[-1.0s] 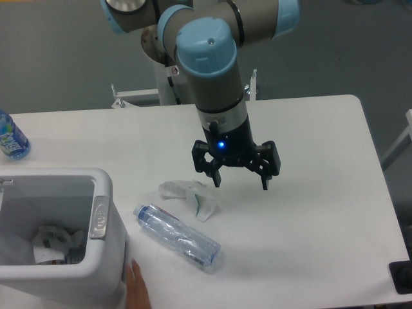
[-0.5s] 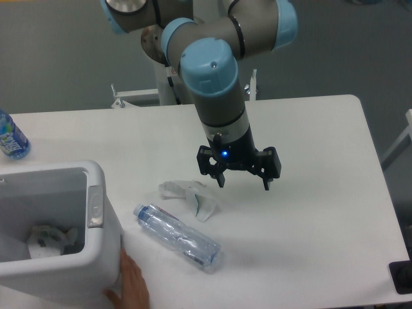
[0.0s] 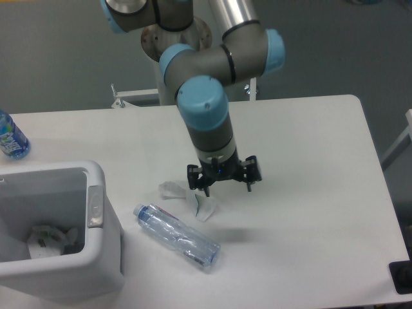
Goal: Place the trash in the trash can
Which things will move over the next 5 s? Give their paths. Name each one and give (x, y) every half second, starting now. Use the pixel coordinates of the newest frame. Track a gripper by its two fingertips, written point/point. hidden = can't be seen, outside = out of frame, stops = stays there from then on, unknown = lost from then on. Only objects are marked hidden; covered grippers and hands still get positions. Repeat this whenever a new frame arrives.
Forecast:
crumpled white wrapper: (191, 199) (191, 199) (191, 199) (191, 189) (205, 186) (134, 189) (63, 191) (55, 204) (65, 220) (72, 230) (72, 230)
gripper: (251, 187)/(214, 193) (220, 197)/(186, 205) (208, 193)/(187, 198) (203, 192)/(203, 192) (220, 184)/(220, 184) (179, 186)/(179, 186) (83, 192)/(83, 192) (86, 203)/(30, 182) (138, 207)/(83, 200) (209, 231)/(168, 247) (218, 243)/(184, 260)

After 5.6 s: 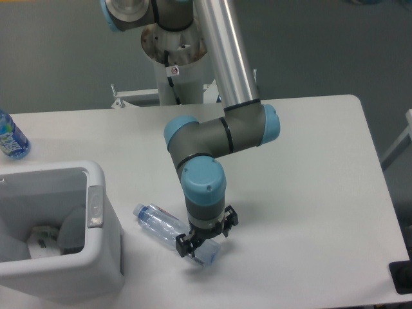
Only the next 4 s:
clear plastic bottle: (178, 236) (180, 233) (182, 230) (184, 227) (194, 231) (204, 235) (152, 232) (65, 232) (53, 228)
gripper: (226, 235)/(195, 253) (226, 240)/(197, 260) (216, 242)/(188, 261) (211, 245)/(192, 258) (213, 247)/(194, 258) (256, 252)/(230, 264) (184, 256)/(146, 261) (60, 259)/(15, 258) (74, 247)/(0, 240)

